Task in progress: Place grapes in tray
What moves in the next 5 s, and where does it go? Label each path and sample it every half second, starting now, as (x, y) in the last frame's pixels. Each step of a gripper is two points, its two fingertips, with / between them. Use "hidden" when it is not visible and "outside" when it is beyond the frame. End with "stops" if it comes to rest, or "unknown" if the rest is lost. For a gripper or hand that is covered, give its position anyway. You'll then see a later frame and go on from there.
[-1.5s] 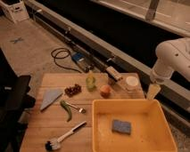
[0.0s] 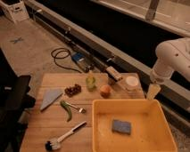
robot's right gripper: (149, 99)/(151, 80) (149, 99)/(151, 80) (142, 96)/(140, 75) (124, 96)/(116, 75) (124, 96)/(116, 75) (114, 92)/(103, 72) (95, 91)/(83, 75) (88, 94)/(76, 79) (88, 93)/(76, 78) (82, 92)/(70, 78) (76, 93)/(65, 80)

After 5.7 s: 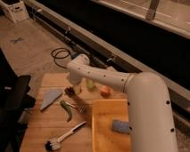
dark red grape bunch: (73, 90) (73, 90) (73, 90) (74, 91) (74, 91) (74, 84) (77, 77) (88, 78) (99, 85) (104, 88) (112, 93)
robot's right gripper: (77, 94)/(67, 80) (79, 96)/(71, 82) (80, 97)/(73, 85) (78, 94)/(75, 90) (77, 92)/(76, 91) (76, 86)/(75, 85) (78, 78)/(77, 77) (89, 80)/(88, 79) (104, 91)/(104, 89) (105, 91)/(105, 90) (110, 93)/(110, 91)

